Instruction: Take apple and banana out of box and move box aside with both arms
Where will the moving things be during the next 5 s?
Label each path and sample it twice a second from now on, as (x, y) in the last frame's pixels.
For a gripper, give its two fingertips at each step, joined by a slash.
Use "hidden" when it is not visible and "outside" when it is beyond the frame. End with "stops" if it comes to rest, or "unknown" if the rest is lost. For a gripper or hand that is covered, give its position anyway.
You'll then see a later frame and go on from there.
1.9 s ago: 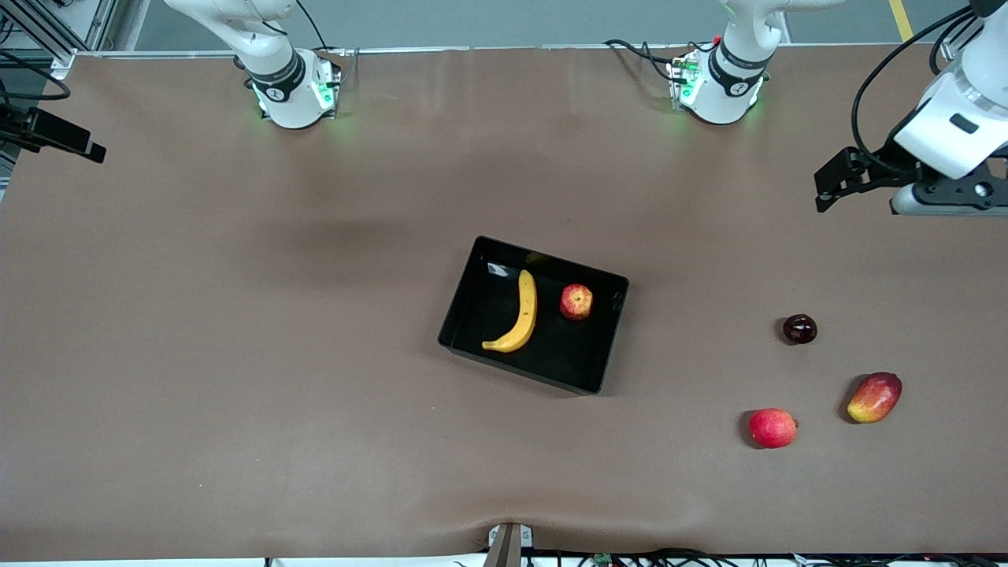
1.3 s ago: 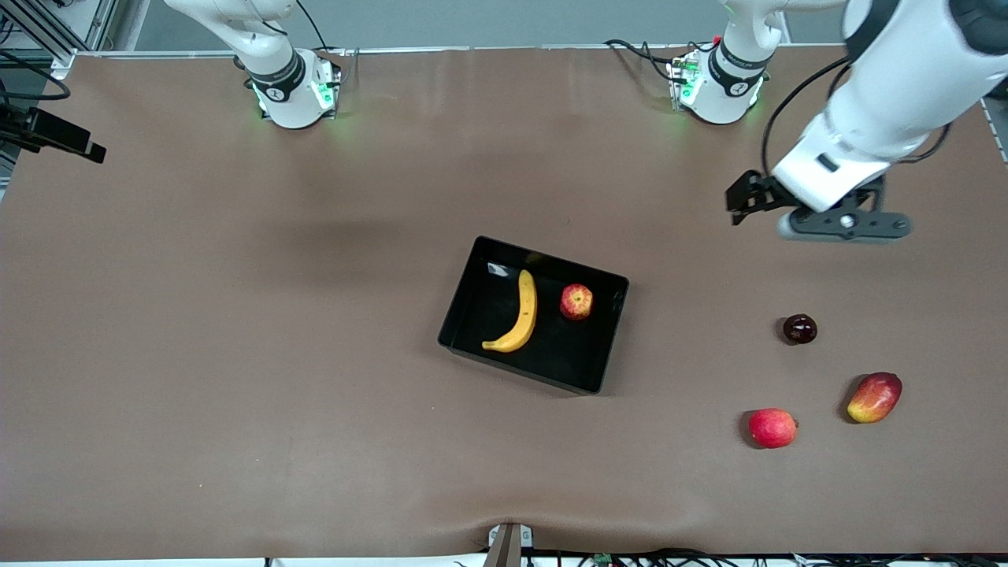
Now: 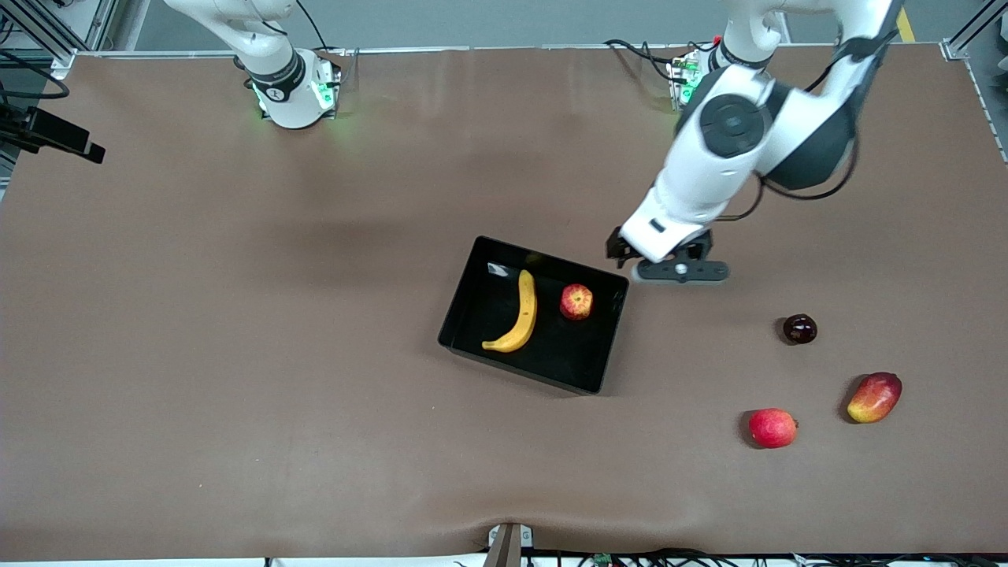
red-yellow apple: (576, 301) (576, 301) hidden hidden hidden (630, 335) (702, 331) (769, 337) (799, 346) (806, 356) (816, 369)
robot's left gripper: (621, 264)/(672, 265) (570, 282)/(616, 282) (555, 296)/(598, 296) (553, 296)/(591, 295) (560, 303)/(589, 302) (591, 326)/(625, 321) (686, 322)/(723, 318) (756, 326)/(792, 327) (784, 334)/(820, 338) (792, 345)/(825, 349) (817, 360)/(849, 368)
robot's right gripper: (42, 147)/(101, 156) (45, 148)/(104, 156) (55, 156)/(113, 164) (57, 158)/(115, 166) (57, 160)/(115, 168) stops

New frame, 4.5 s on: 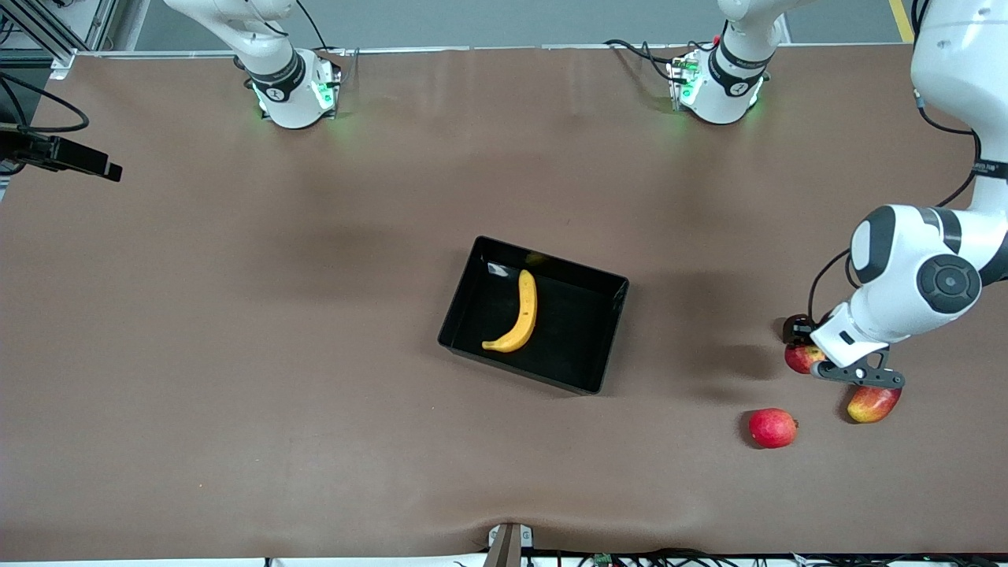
red-yellow apple: (806, 356) (816, 369) (825, 383) stops
robot's left gripper: (792, 345)/(825, 350) (818, 361)/(849, 369) (814, 372)/(844, 380) (812, 374)/(858, 386) (753, 340)/(806, 350) (616, 300)/(666, 307) (541, 283)/(588, 290) (523, 299)/(566, 305) (512, 302)/(554, 308) stops

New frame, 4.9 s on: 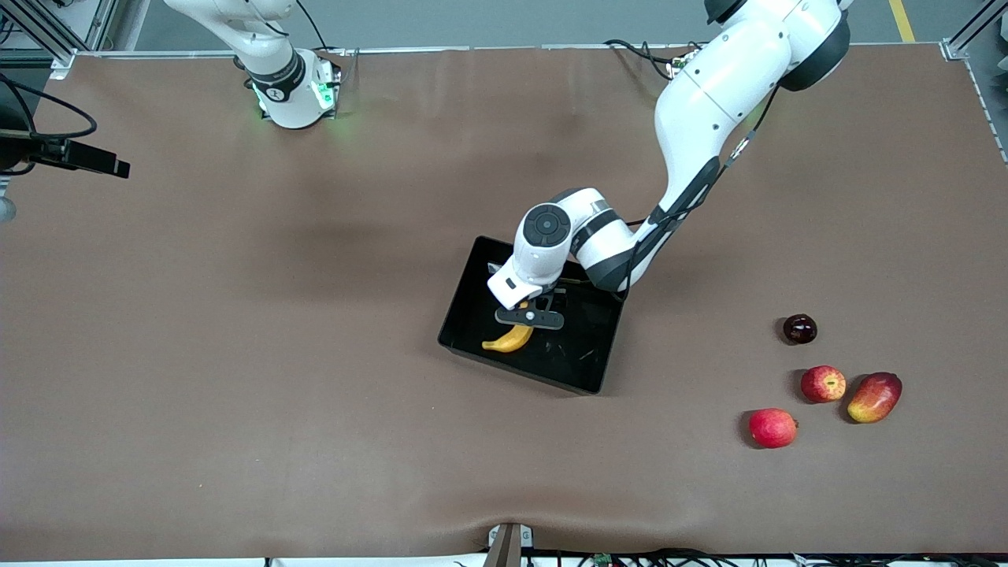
yellow banana: (520, 318) (517, 319) (515, 319) (523, 322) (582, 341) (697, 379) (749, 376) stops
black box: (534, 315) (533, 317) (533, 319) (532, 320) (532, 320) (532, 320) (532, 320) (532, 320) (532, 320) (521, 319) (455, 322)
robot's left gripper: (506, 302)/(546, 306) (512, 306)/(542, 310) (522, 329)/(538, 331) (511, 307)/(528, 309) (577, 336)/(596, 337) (692, 374)/(711, 375) (744, 371)/(762, 372) (753, 376)/(771, 378) (749, 381)/(767, 383) (739, 387)/(785, 392) (759, 365)/(814, 368)
robot's right gripper: (71, 162)/(126, 170) (71, 167)/(127, 176) (73, 169)/(128, 179) (82, 171)/(137, 178) (168, 216)/(221, 218) (305, 262)/(354, 268) (378, 284)/(423, 289) (427, 292)/(468, 300) (446, 294)/(468, 298) (451, 300)/(454, 300) (380, 302)/(382, 303)

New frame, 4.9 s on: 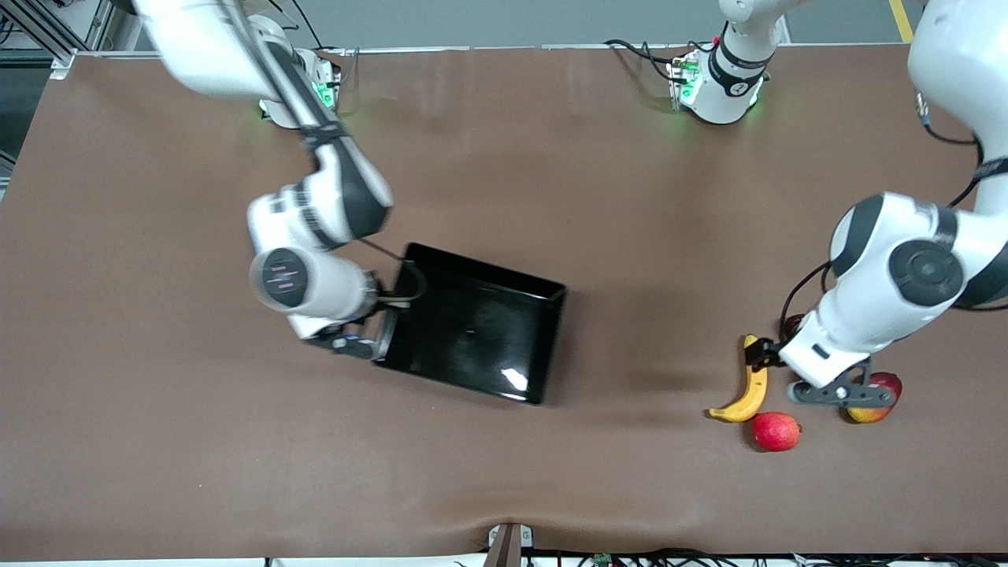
black box: (469, 323) (337, 317) (266, 306) (227, 300) stops
robot's left gripper: (755, 369)/(809, 372) (790, 323)/(853, 322) (829, 278)/(896, 271) (827, 236)/(900, 228) (832, 220)/(905, 216) (840, 199)/(912, 198) stops
robot's right gripper: (393, 302)/(396, 302) (255, 300)/(258, 301) (165, 305)/(167, 305) (148, 300)/(150, 300) (144, 297)/(149, 297) (100, 314)/(129, 296) (52, 332)/(92, 296) (18, 285)/(65, 237) (37, 261)/(76, 212) (78, 181)/(135, 153) (60, 199)/(124, 180)

